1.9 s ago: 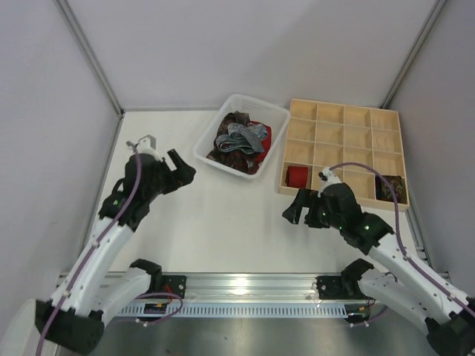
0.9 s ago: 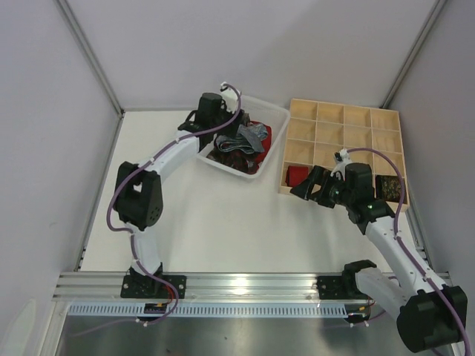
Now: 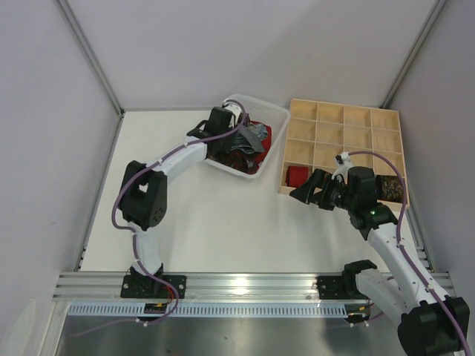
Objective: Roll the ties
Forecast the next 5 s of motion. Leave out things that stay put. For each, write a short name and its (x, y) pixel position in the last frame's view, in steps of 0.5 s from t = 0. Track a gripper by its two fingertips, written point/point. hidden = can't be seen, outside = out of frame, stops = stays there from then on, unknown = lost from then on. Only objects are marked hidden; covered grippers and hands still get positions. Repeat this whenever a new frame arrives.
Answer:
grey patterned tie: (242, 139) (242, 139) (240, 136) (238, 133) (239, 132) (237, 137) (184, 120) (82, 164) (179, 234) (205, 249) (212, 249)
robot's left gripper: (215, 140)/(226, 144) (214, 142)/(223, 146) (221, 143)/(222, 144) (222, 121)/(222, 121) (229, 107)/(229, 107) (226, 118)/(226, 118) (164, 95)/(164, 95) (48, 121)/(48, 121) (208, 203)/(208, 203) (250, 233)/(250, 233) (252, 221)/(268, 225)
robot's right gripper: (291, 193)/(307, 197) (292, 192)/(308, 197) (292, 193)/(308, 198) (291, 188)/(308, 194) (275, 175)/(291, 177) (253, 163)/(267, 161) (255, 162)/(271, 162) (261, 170)/(277, 171) (275, 176)/(292, 177) (285, 182)/(302, 185) (294, 192)/(313, 197)

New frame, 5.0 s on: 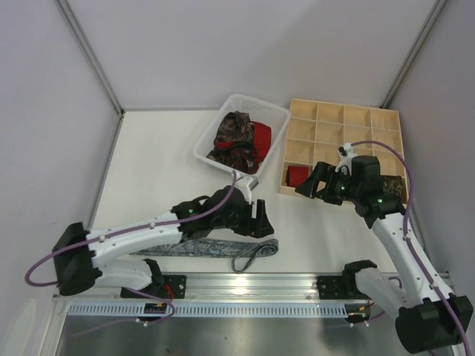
grey patterned tie: (212, 249) (212, 249) (212, 249) (212, 249) (212, 249) (211, 248) (214, 247) (218, 246) (218, 246) (218, 246) (207, 233)
robot's left gripper: (256, 226)/(273, 230) (188, 196)/(198, 195) (170, 203)/(180, 199) (181, 212)/(191, 209) (181, 214)/(191, 210) (182, 214)/(193, 210) (190, 213)/(204, 209) (197, 217)/(212, 213) (195, 223)/(210, 218) (197, 250)/(202, 248) (194, 241)/(200, 238)
robot's right gripper: (297, 189)/(315, 194) (258, 240)/(279, 233) (221, 268)/(233, 259) (220, 272)/(233, 264) (227, 265)/(237, 260) (238, 262)/(238, 262) (279, 223)/(284, 226) (297, 233)/(313, 241) (254, 233)/(269, 231) (262, 234)/(277, 231) (274, 227)/(289, 225)

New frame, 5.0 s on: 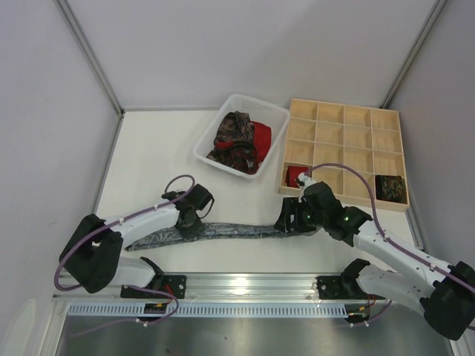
grey patterned tie: (206, 232) (201, 223) (201, 223) (201, 223) (201, 223) (201, 226) (200, 227) (195, 229) (191, 231) stops
robot's left gripper: (192, 238)/(197, 234) (182, 228)/(188, 224) (209, 220)/(216, 217) (212, 221)/(218, 219) (213, 221)/(219, 219) (212, 223)/(219, 221) (212, 225)/(218, 222) (204, 227)/(211, 225) (204, 225)/(214, 222) (204, 226)/(214, 222) (211, 229)/(221, 226)
robot's right gripper: (275, 226)/(290, 225) (282, 214)/(297, 215) (271, 199)/(281, 202) (272, 198)/(283, 202) (277, 200)/(287, 205) (291, 212)/(291, 212) (291, 224)/(302, 230) (294, 205)/(299, 206) (293, 222)/(294, 223) (286, 219)/(287, 219) (296, 214)/(297, 214)

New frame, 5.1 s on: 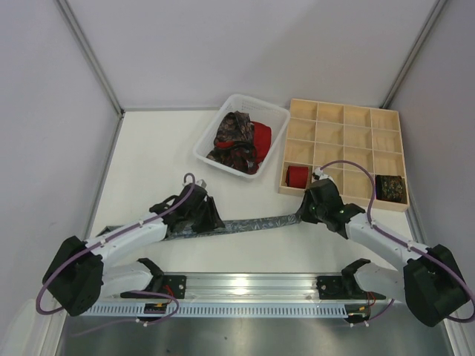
grey patterned tie: (189, 231) (189, 231) (189, 232) (182, 232) (180, 232) (183, 227) (196, 212) (201, 196) (184, 210) stops
robot's left gripper: (214, 229)/(224, 226) (223, 227)/(233, 225) (229, 227)/(236, 225) (244, 234)/(245, 233) (212, 232)/(212, 232) (202, 231)/(202, 231) (210, 209)/(210, 209) (214, 192)/(214, 192) (195, 218)/(197, 217) (238, 224)/(238, 224) (264, 232)/(264, 232)
robot's right gripper: (297, 213)/(298, 213) (300, 214)/(300, 214) (299, 230)/(300, 231) (283, 227)/(285, 227) (279, 227)/(281, 227) (281, 227)/(283, 227) (280, 230)/(283, 231) (273, 236)/(275, 237) (277, 236)/(280, 236) (279, 236)/(283, 236) (280, 238)/(283, 239)

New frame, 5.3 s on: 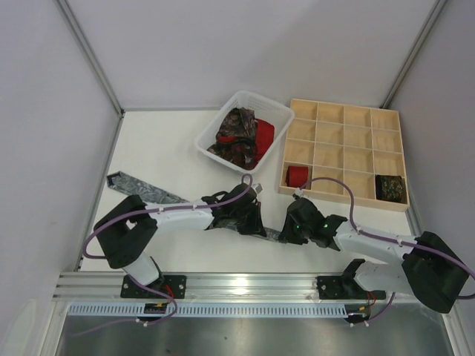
robot's left gripper: (266, 235)/(266, 235) (257, 227)/(257, 227) (260, 250)/(260, 250) (269, 245)/(269, 245) (268, 242)/(268, 242) (265, 246)/(265, 246) (272, 241)/(272, 241) (272, 240)/(272, 240) (278, 236)/(278, 236) (277, 231)/(277, 231) (277, 230)/(277, 230)
robot's right gripper: (280, 237)/(283, 238) (277, 222)/(287, 223) (278, 221)/(279, 221) (272, 228)/(272, 228) (274, 229)/(274, 229) (278, 221)/(282, 221) (282, 242)/(286, 242) (284, 239)/(288, 239) (284, 237)/(289, 237) (285, 235)/(290, 235) (291, 229)/(301, 232)

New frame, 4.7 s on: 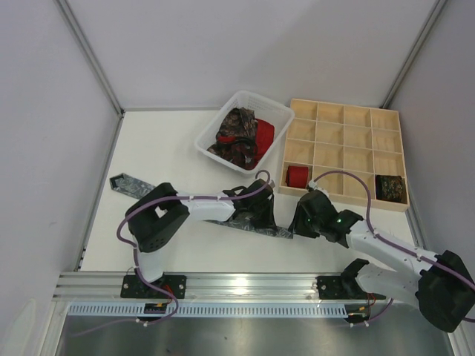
robot's left gripper: (276, 230)/(276, 230) (277, 230)/(277, 230) (277, 230)/(277, 230) (278, 230)/(278, 230) (276, 230)/(276, 230) (272, 230)/(272, 230) (271, 230)/(271, 230) (271, 229)/(271, 229) (263, 228)/(263, 228) (251, 225)/(251, 225) (253, 225)/(253, 225)
robot's right gripper: (290, 228)/(297, 230) (289, 232)/(299, 235) (287, 232)/(293, 233) (282, 230)/(282, 230) (286, 229)/(286, 230) (286, 231)/(287, 231) (277, 226)/(278, 226) (276, 225)/(276, 225) (279, 226)/(279, 226) (279, 226)/(280, 226) (272, 223)/(272, 223)

